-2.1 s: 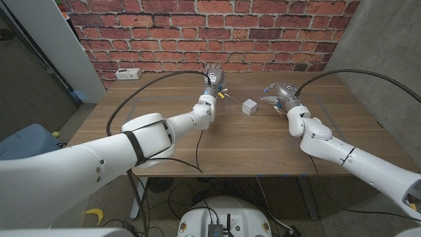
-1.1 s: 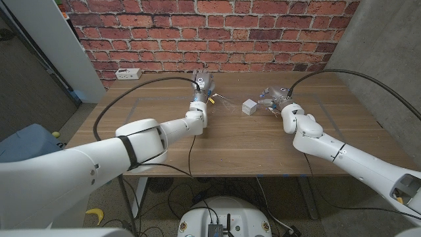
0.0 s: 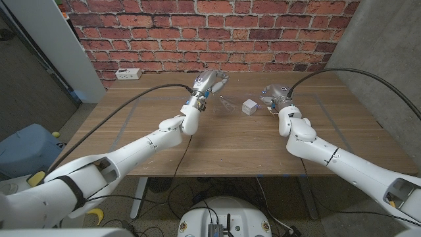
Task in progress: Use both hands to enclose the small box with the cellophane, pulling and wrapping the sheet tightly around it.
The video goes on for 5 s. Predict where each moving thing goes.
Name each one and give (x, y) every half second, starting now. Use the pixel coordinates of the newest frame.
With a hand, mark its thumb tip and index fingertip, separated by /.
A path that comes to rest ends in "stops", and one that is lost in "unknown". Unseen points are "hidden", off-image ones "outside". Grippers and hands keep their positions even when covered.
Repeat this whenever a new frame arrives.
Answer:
clear cellophane sheet: (247, 103) (247, 103) (247, 103) (247, 103) (248, 103) (248, 104) (248, 104) (246, 101) (244, 96) stops
left hand: (228, 79)/(228, 75) (229, 86)/(229, 83) (230, 93)/(229, 90) (232, 98)/(231, 96) (235, 104)/(234, 101) stops
right hand: (261, 98)/(262, 93) (262, 98)/(264, 92) (263, 99)/(266, 93) (267, 105)/(269, 97) (270, 111)/(272, 101) (271, 111)/(272, 105) (270, 110)/(271, 107) (265, 103)/(263, 100) (259, 97)/(257, 92) (258, 96)/(255, 91) (262, 97)/(259, 92)

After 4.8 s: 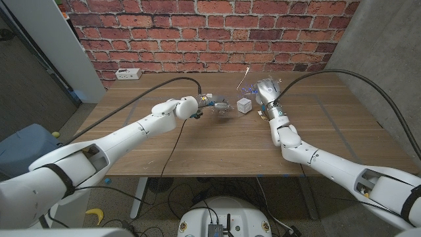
small white box: (244, 105) (250, 105) stops
clear cellophane sheet: (241, 94) (248, 98) (252, 99) (252, 100) (252, 102) (251, 102) (249, 103) stops
left hand: (232, 108)/(230, 104) (236, 102)/(234, 97) (240, 97)/(243, 84) (245, 96)/(250, 87) (246, 100)/(249, 95) (243, 102)/(246, 99) (237, 101)/(239, 99) (242, 96)/(241, 92) (240, 96)/(236, 93) (236, 103)/(234, 99) (236, 109)/(235, 103)
right hand: (257, 95)/(254, 90) (269, 98)/(268, 93) (273, 101)/(271, 96) (273, 100)/(270, 96) (272, 99)/(270, 94) (272, 98)/(270, 93) (272, 98)/(270, 93) (271, 98)/(269, 93) (270, 97)/(268, 92) (268, 96)/(266, 92) (264, 95)/(261, 90)

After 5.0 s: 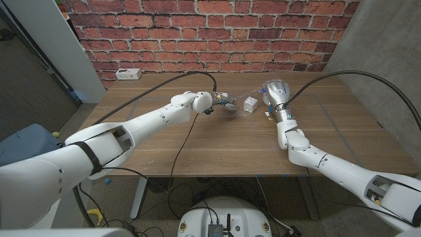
right hand: (264, 95)/(261, 90) (255, 96)/(252, 91) (250, 96)/(246, 92) (249, 97)/(244, 93) (245, 99)/(240, 97) (240, 98)/(236, 94) (236, 89)/(231, 78) (226, 100)/(219, 82) (229, 86)/(231, 73) (245, 73)/(258, 63) (255, 72)/(271, 66)

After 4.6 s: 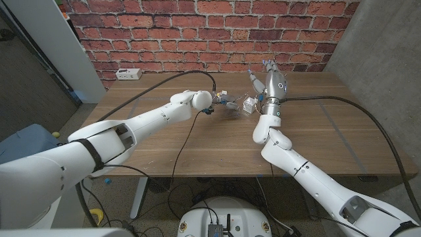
clear cellophane sheet: (247, 103) (247, 103) (248, 103) (248, 103) (248, 103) (248, 102) (249, 101) (246, 99) (243, 98) (239, 98) (236, 100)
right hand: (249, 70)/(264, 62) (256, 72)/(273, 67) (264, 74)/(283, 72) (268, 78)/(285, 77) (270, 83)/(282, 82) (269, 85)/(277, 83) (266, 86)/(270, 81) (258, 86)/(259, 80) (249, 89)/(248, 83) (241, 93)/(239, 87) (237, 97)/(235, 91)

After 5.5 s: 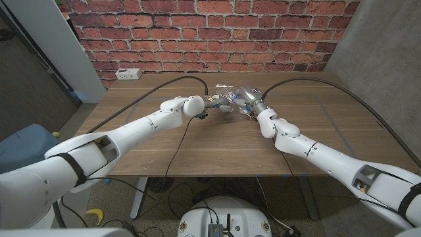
small white box: (245, 107) (243, 108) (241, 108) (238, 109) (237, 109) (236, 109) (236, 109) hidden hidden hidden hidden
clear cellophane sheet: (233, 101) (231, 103) (230, 104) (227, 106) (225, 106) stops
left hand: (232, 110)/(231, 104) (224, 104)/(222, 100) (217, 97)/(214, 94) (215, 92)/(213, 88) (213, 91)/(212, 86) (211, 90)/(212, 84) (214, 95)/(215, 86) (218, 98)/(217, 92) (222, 100)/(216, 97) (225, 103)/(218, 100) (223, 106)/(218, 102)
right hand: (234, 100)/(230, 95) (234, 102)/(231, 98) (232, 104)/(230, 101) (227, 109)/(225, 103) (223, 113)/(223, 105) (218, 117)/(220, 107) (219, 121)/(219, 108) (218, 123)/(218, 110) (220, 124)/(218, 111) (222, 120)/(220, 108) (225, 112)/(222, 102)

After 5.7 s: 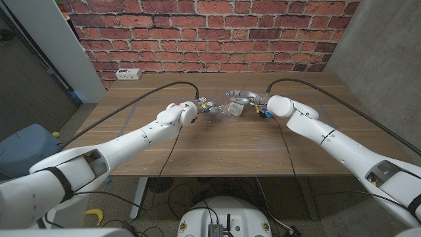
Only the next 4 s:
left hand: (222, 109)/(218, 105) (222, 109)/(219, 104) (221, 108)/(219, 104) (221, 108)/(219, 104) (221, 109)/(219, 104) (221, 107)/(220, 102) (221, 103)/(220, 99) (218, 89)/(217, 83) (210, 78)/(208, 72)
right hand: (230, 99)/(226, 93) (224, 100)/(216, 96) (224, 107)/(219, 103) (224, 110)/(221, 105) (224, 105)/(219, 100) (227, 96)/(221, 91) (233, 88)/(228, 81) (241, 82)/(238, 75) (250, 78)/(248, 71)

